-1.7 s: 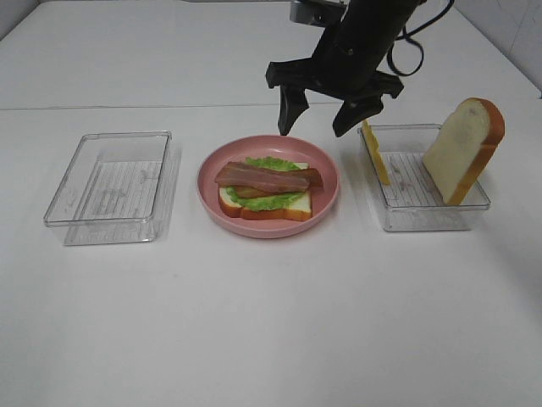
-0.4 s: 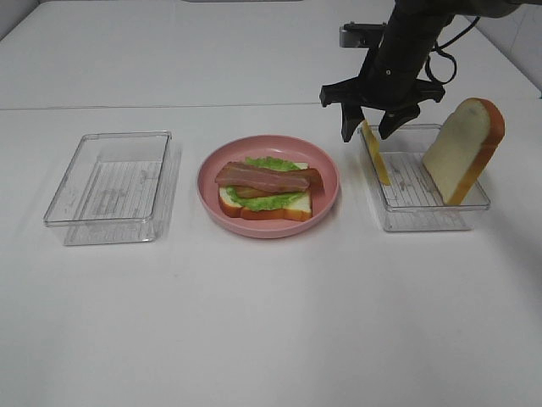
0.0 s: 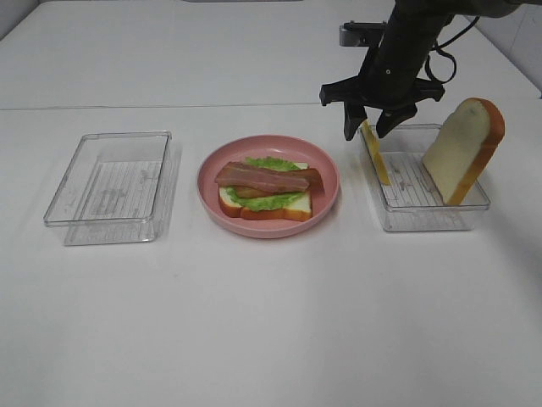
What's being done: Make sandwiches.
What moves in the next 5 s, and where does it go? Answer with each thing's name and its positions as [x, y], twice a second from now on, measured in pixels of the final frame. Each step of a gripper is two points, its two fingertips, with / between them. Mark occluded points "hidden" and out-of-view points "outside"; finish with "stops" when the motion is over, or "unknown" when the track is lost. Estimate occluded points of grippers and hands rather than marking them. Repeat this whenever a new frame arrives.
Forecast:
yellow cheese slice: [376, 153] [376, 153] [376, 128] [364, 107] [308, 129] [252, 151] [254, 163] [272, 173] stops
black robot gripper: [349, 140]/[380, 137] [358, 143]/[374, 139] [367, 120]/[376, 116] [363, 99]/[369, 96] [308, 120]/[315, 117] [253, 142]/[261, 138] [248, 148]/[274, 145] [255, 151]/[304, 147] [300, 113]/[357, 106] [415, 83]/[477, 84] [444, 98]/[505, 100]

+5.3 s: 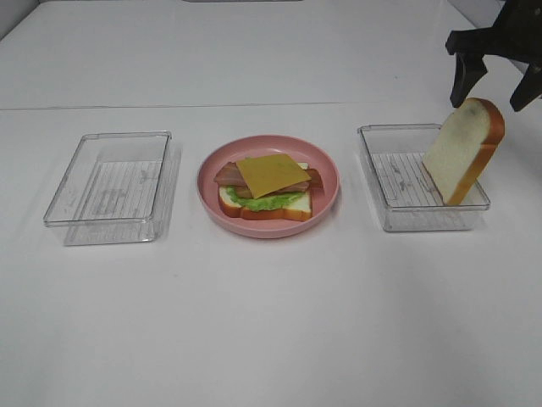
white bread slice: [464, 151] [463, 149] [454, 117] [370, 124] [286, 130] [254, 142] [256, 157] [259, 172] stops
black robot gripper: [456, 107]/[516, 110] [469, 132]/[496, 123] [462, 100]/[486, 92] [381, 108]/[401, 107] [301, 116]/[317, 123] [277, 124]/[301, 136] [290, 132]/[331, 147] [302, 141]/[361, 158] [369, 126]/[443, 127] [454, 149]/[540, 148] outside

